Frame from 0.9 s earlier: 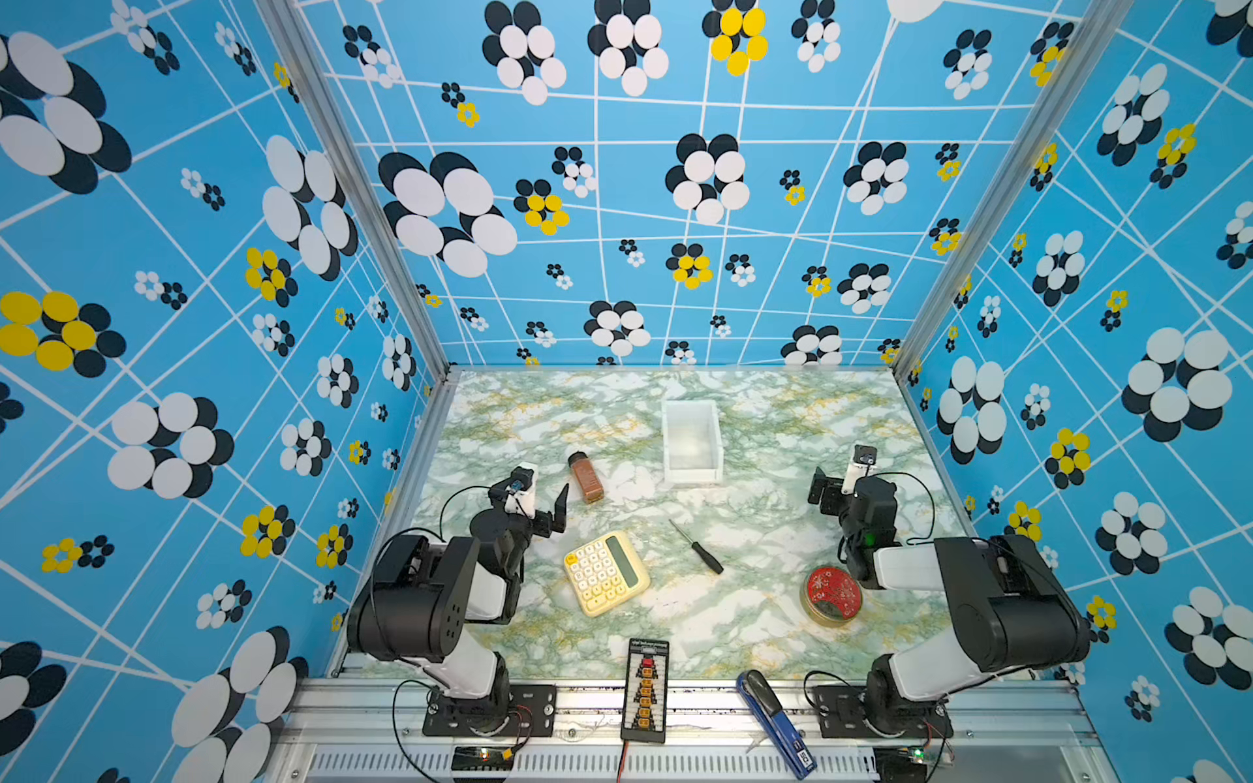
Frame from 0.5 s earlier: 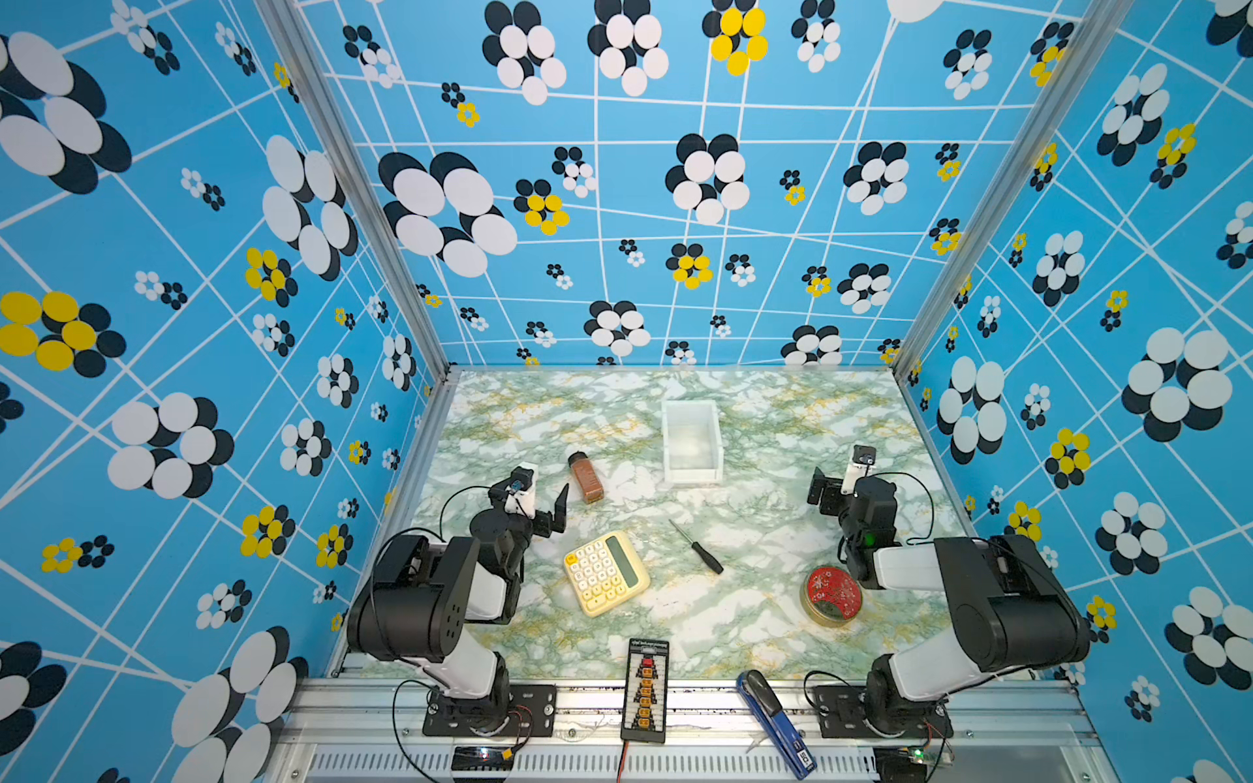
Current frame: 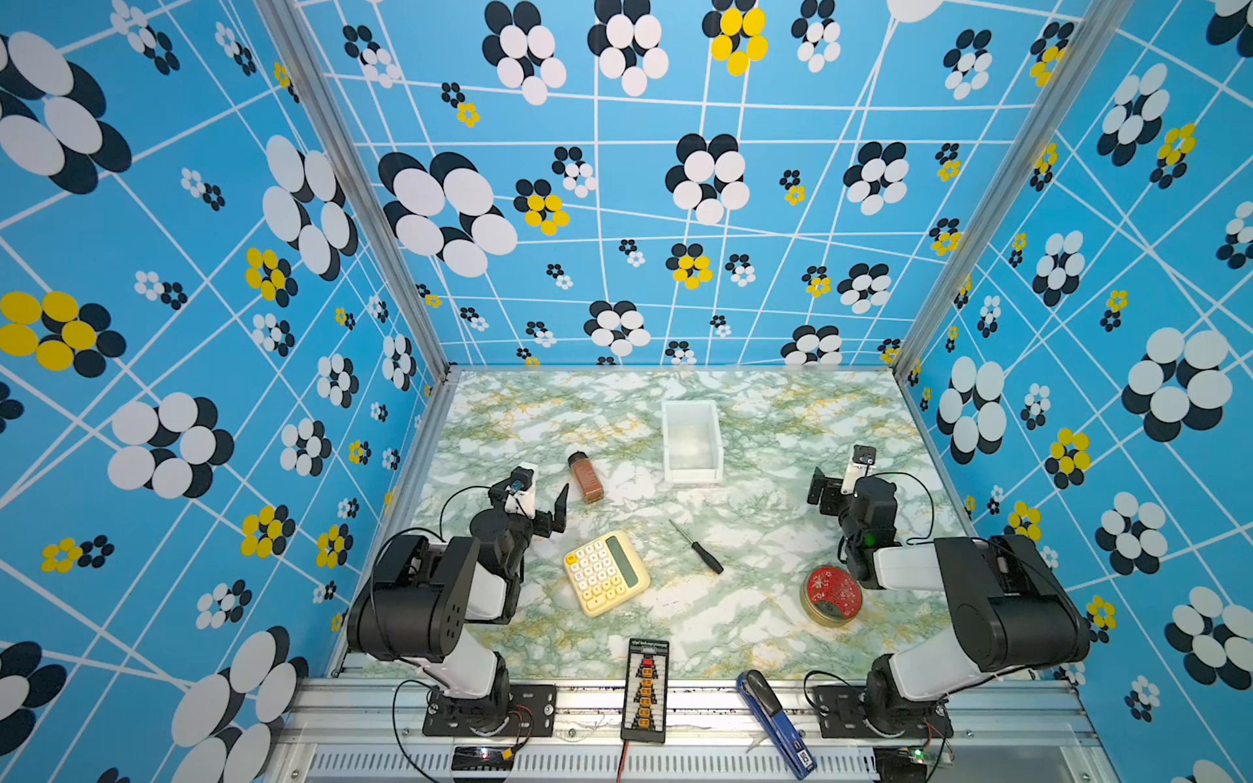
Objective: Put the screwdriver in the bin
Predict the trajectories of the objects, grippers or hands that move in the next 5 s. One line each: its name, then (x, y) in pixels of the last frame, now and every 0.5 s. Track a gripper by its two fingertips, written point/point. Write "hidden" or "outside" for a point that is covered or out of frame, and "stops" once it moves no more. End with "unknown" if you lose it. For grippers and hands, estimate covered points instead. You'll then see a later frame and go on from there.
black-handled screwdriver: (699, 550) (699, 550) (699, 550) (699, 550) (699, 550) (699, 550) (699, 550) (699, 550) (699, 548) (701, 511) (703, 452)
robot's left gripper: (521, 472)/(566, 485) (521, 472)/(566, 485) (519, 451)/(564, 464) (524, 424)/(569, 443) (560, 444)/(601, 469) (554, 445)/(596, 467) (557, 449)/(599, 470) (559, 449)/(600, 471) (558, 446)/(599, 469) (585, 456)/(620, 485) (594, 461)/(628, 495)
robot's right gripper: (818, 470)/(866, 476) (818, 470)/(866, 476) (838, 427)/(891, 437) (788, 458)/(840, 462) (736, 511)/(777, 505) (695, 548)/(723, 538) (696, 563)/(716, 555) (701, 561)/(713, 557) (707, 562)/(715, 559) (704, 520)/(711, 517) (701, 458)/(708, 457)

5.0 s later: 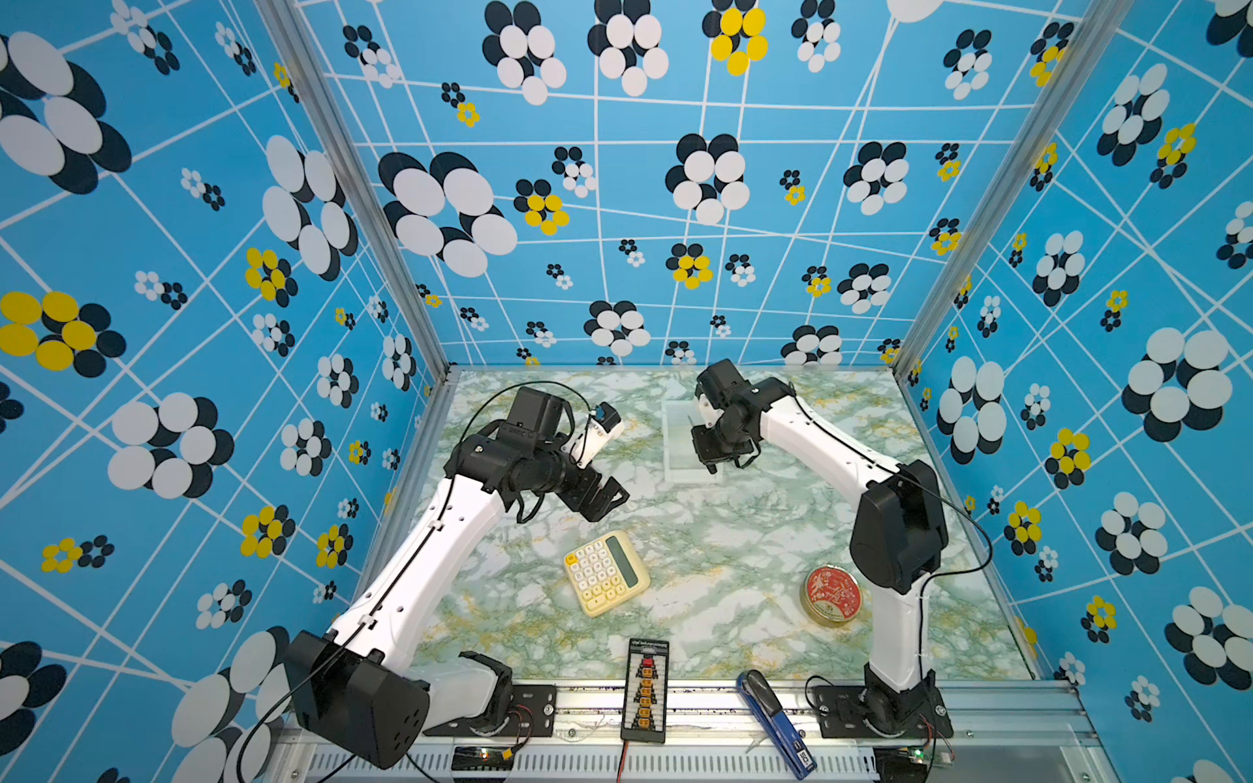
robot's left gripper: (594, 461)/(628, 495) (592, 459)/(626, 494) (593, 459)/(627, 494) (593, 460)/(627, 494) (593, 459)/(627, 494) (588, 458)/(623, 492) (575, 449)/(614, 478) (506, 440)/(551, 440) (494, 471)/(538, 466) (492, 478)/(537, 476) (504, 480)/(549, 483)
robot's right gripper: (701, 458)/(708, 457) (688, 448)/(695, 446) (686, 455)/(693, 453) (684, 461)/(692, 459) (684, 461)/(697, 457) (689, 430)/(707, 425) (718, 435)/(745, 430) (750, 452)/(792, 448) (792, 441)/(843, 446) (818, 464)/(871, 472) (837, 478)/(890, 490)

